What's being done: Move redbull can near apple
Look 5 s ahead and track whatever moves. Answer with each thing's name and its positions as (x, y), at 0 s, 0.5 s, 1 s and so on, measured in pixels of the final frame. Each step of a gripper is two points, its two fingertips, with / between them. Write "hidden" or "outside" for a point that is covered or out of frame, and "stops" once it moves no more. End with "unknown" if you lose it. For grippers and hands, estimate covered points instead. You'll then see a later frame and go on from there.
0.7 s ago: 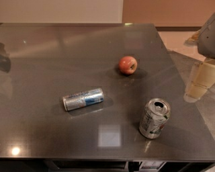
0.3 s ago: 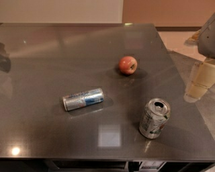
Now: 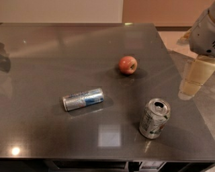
silver and blue Red Bull can: (83, 99) (83, 99) (83, 99) (83, 99) (83, 99) (83, 99) (83, 99) (83, 100) (81, 101) (86, 96) (97, 86)
robot gripper: (184, 98)/(179, 42) (164, 98)/(157, 47) (143, 99)/(136, 52) (125, 101)/(118, 57) (113, 105)/(107, 64) (107, 108)/(102, 70) (101, 111)/(96, 75) (97, 111)/(93, 82) (94, 106)/(92, 93) (100, 101)/(98, 88) (111, 92)/(110, 79)

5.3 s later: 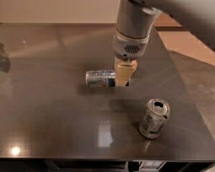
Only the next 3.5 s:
silver and blue Red Bull can: (108, 78) (122, 72) (129, 74) (131, 78) (132, 80) (130, 79) stops
robot gripper: (121, 85)/(120, 72) (134, 79)/(133, 67) (140, 81)/(139, 69) (143, 85)/(142, 74) (142, 87)/(142, 75) (141, 86)/(141, 74) (139, 85)/(139, 74) (139, 90)/(139, 64)

